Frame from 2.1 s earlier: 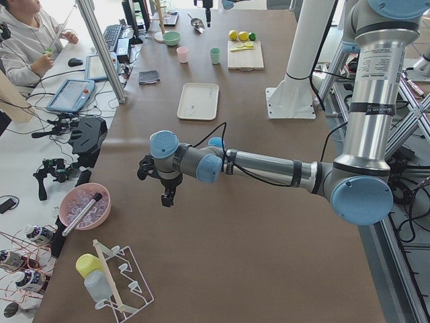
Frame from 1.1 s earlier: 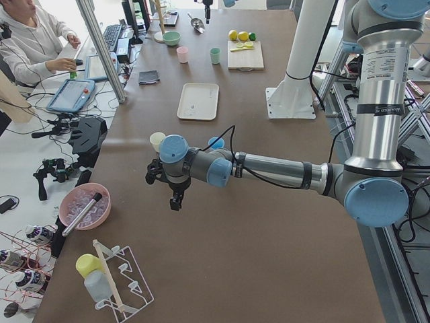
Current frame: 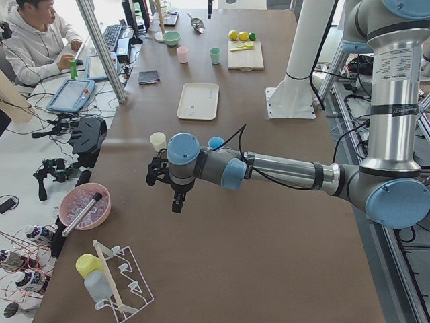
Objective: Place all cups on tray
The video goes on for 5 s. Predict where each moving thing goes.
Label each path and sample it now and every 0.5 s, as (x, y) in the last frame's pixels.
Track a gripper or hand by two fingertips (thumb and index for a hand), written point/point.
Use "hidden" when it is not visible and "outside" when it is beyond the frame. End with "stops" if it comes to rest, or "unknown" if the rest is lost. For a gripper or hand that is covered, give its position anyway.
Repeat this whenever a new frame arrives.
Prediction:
green cup: (215, 56) (215, 56) (215, 56) (215, 56) (215, 56) (215, 56) (215, 56) (215, 56) (213, 56) (211, 58) (208, 66)
hand on the left: (72, 55)/(74, 59) (72, 55)/(74, 59) (71, 54)/(72, 49) (71, 53)/(71, 43) (75, 54)/(81, 55) stops
robot's left gripper: (179, 208)/(185, 186) (184, 198)/(188, 175) (187, 192)/(190, 169) (184, 185)/(189, 163) (184, 187)/(190, 166) (182, 189)/(187, 168) (182, 190)/(187, 169) (182, 190)/(187, 168) (181, 188)/(186, 167) (178, 172)/(181, 152) (189, 146)/(192, 130)
robot's right gripper: (209, 18)/(208, 11) (208, 18)/(208, 12) (208, 20)/(207, 15) (207, 27)/(206, 23) (206, 43)/(206, 38) (209, 49)/(209, 44) (211, 50)/(211, 46) (213, 51)/(213, 48) (214, 51)/(214, 51) (209, 52)/(209, 52) (203, 61)/(203, 61)

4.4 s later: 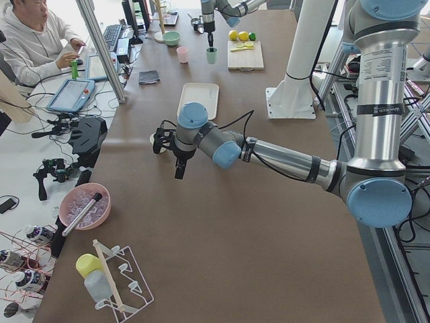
green cup: (212, 56) (209, 64) (206, 71) (204, 77) (204, 80) (204, 83) hidden hidden hidden hidden hidden
blue cup: hidden hidden hidden (216, 147) (216, 147) (215, 144) (210, 130) (205, 117) (201, 105) (204, 102) (205, 101)
robot's left gripper: (178, 177)/(182, 157) (184, 152)/(187, 135) (198, 140)/(202, 125) (205, 148)/(208, 133) (208, 155)/(212, 141) (212, 157)/(214, 148) (213, 146)/(213, 145) (203, 120)/(203, 120) (200, 107)/(200, 107) (203, 102)/(204, 102) (201, 104)/(202, 98)
robot's right gripper: (211, 52)/(211, 52) (203, 58)/(203, 58) (203, 70)/(203, 70) (205, 75)/(205, 75) (201, 72)/(202, 69) (195, 61)/(198, 57) (190, 51)/(192, 47) (183, 43)/(186, 37) (183, 45)/(185, 39) (183, 49)/(185, 43) (184, 51)/(185, 47)

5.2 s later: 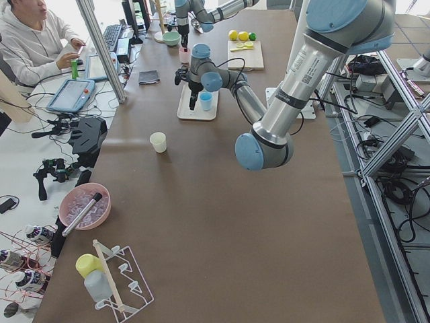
pink cup: (184, 55) (182, 59) (185, 70) (190, 79) (191, 81) (192, 84) hidden hidden hidden hidden (192, 84)
cream cup: (159, 142) (159, 142) (159, 142) (159, 141) (159, 138) (159, 135) (172, 114) (183, 98) (188, 100) stops
robot's left gripper: (193, 109)/(196, 98) (166, 132)/(171, 119) (152, 146)/(156, 132) (149, 150)/(152, 137) (153, 151)/(156, 141) (157, 142)/(157, 141) (169, 112)/(169, 111) (185, 102)/(185, 102) (179, 110)/(181, 101) (167, 131)/(173, 118) (160, 161)/(169, 145)
robot's right gripper: (185, 51)/(185, 50) (182, 53)/(182, 53) (185, 67)/(185, 67) (193, 78)/(193, 77) (191, 79)/(193, 75) (185, 71)/(189, 66) (183, 59)/(187, 54) (183, 51)/(187, 46) (184, 47)/(187, 43) (184, 39)/(187, 34) (190, 24)/(192, 19)

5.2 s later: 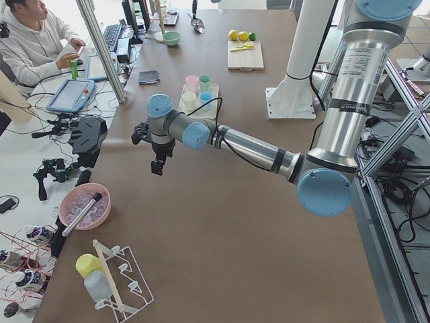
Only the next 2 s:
robot's left gripper: (160, 173)/(169, 156) (168, 194)/(177, 175) (170, 199)/(178, 180) stops
robot's right gripper: (193, 18)/(194, 14) (200, 13)/(200, 8) (206, 11)/(206, 6) stops

